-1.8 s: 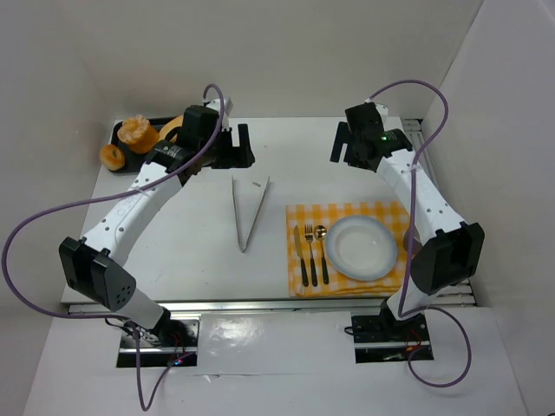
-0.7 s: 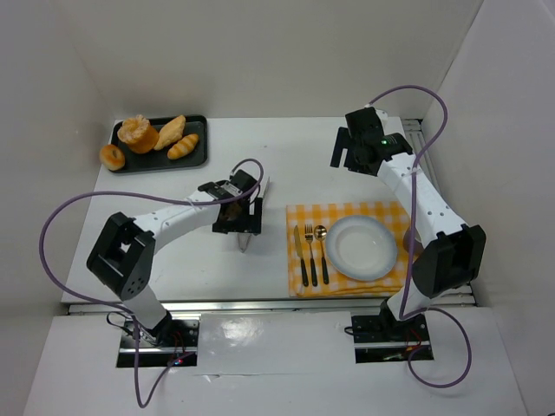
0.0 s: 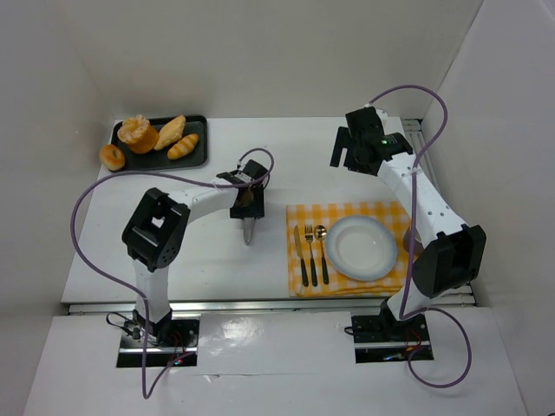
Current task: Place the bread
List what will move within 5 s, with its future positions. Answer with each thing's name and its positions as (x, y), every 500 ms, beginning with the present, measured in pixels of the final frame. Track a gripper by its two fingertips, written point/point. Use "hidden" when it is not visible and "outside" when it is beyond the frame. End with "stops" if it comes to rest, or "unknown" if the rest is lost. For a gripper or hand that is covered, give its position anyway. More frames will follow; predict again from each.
metal tongs: (249, 207) (215, 167) (189, 139) (182, 133) (186, 134) (192, 142) (187, 133) (200, 142) (289, 217) (330, 239) (345, 240)
small striped bread roll: (183, 146) (183, 146) (183, 146) (183, 146) (184, 146) hidden hidden (209, 130) (313, 209) (353, 236) (369, 250)
robot's left gripper: (242, 217)/(257, 216) (226, 185)/(227, 184) (184, 150)/(193, 148) (177, 150)/(187, 148) (177, 153)/(192, 151) (181, 157)/(194, 156) (183, 153)/(191, 153) (190, 146)/(199, 146) (286, 223)/(294, 226) (332, 243)/(339, 247) (336, 242)/(349, 251)
robot's right gripper: (339, 164)/(370, 170) (340, 162)/(371, 169) (340, 160)/(371, 167) (340, 157)/(372, 164) (340, 155)/(371, 162) (339, 154)/(370, 161) (339, 155)/(371, 161) (344, 152)/(375, 159) (396, 116)/(432, 134) (409, 113)/(446, 133) (408, 114)/(445, 133)

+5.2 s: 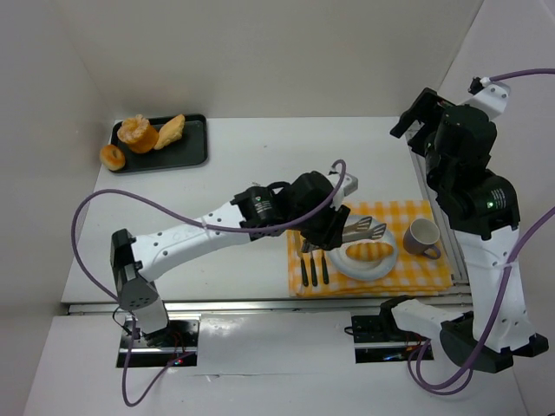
metal tongs: (345, 235) (199, 158) (174, 136) (185, 124) (187, 129) (187, 129) (184, 128) (183, 120) (252, 176) (320, 223) (324, 227)
large croissant: (171, 132) (171, 132) (171, 132) hidden hidden hidden hidden hidden (283, 165) (366, 228) (362, 232)
robot's left gripper: (329, 234)/(340, 242) (188, 163)/(201, 159) (167, 145)/(179, 140) (175, 138)/(191, 136) (173, 141)/(188, 141) (173, 140)/(187, 141) (177, 141)/(177, 141) (172, 121)/(172, 121) (253, 189)/(253, 189) (315, 229)/(315, 229) (318, 230)/(318, 230)
robot's right gripper: (405, 114)/(443, 133) (383, 125)/(419, 140) (366, 122)/(401, 134) (360, 122)/(394, 134) (358, 121)/(392, 133) (356, 123)/(389, 134) (354, 123)/(387, 134) (356, 122)/(389, 133) (378, 112)/(413, 126) (399, 113)/(437, 130) (400, 116)/(437, 133)

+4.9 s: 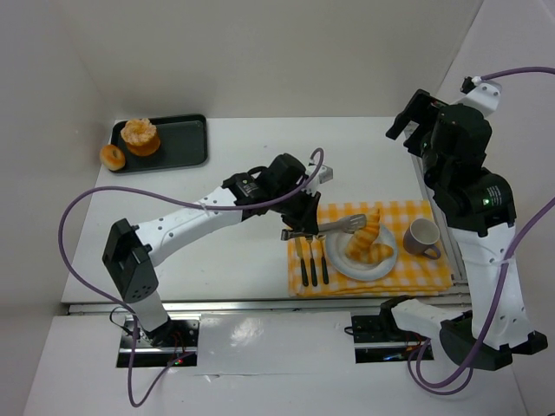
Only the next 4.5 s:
metal tongs: (324, 228) (323, 223) (330, 222) (306, 197) (243, 202) (239, 193) (240, 188) (237, 200) (236, 206) (236, 206)
large croissant: (363, 235) (358, 223) (357, 228) (352, 226) stops
robot's left gripper: (317, 232)/(317, 232) (317, 227)/(317, 227) (318, 223)/(329, 232) (287, 196)/(299, 203) (226, 208)/(238, 208) (228, 197)/(240, 197) (232, 193)/(242, 193) (228, 203)/(243, 203) (224, 179)/(252, 178) (203, 179)/(232, 178)
robot's right gripper: (400, 116)/(438, 133) (396, 116)/(434, 133) (395, 118)/(432, 135) (392, 119)/(429, 135) (385, 125)/(421, 140) (382, 128)/(418, 142) (379, 130)/(414, 144) (375, 130)/(410, 143) (373, 130)/(408, 144) (366, 133)/(400, 145)

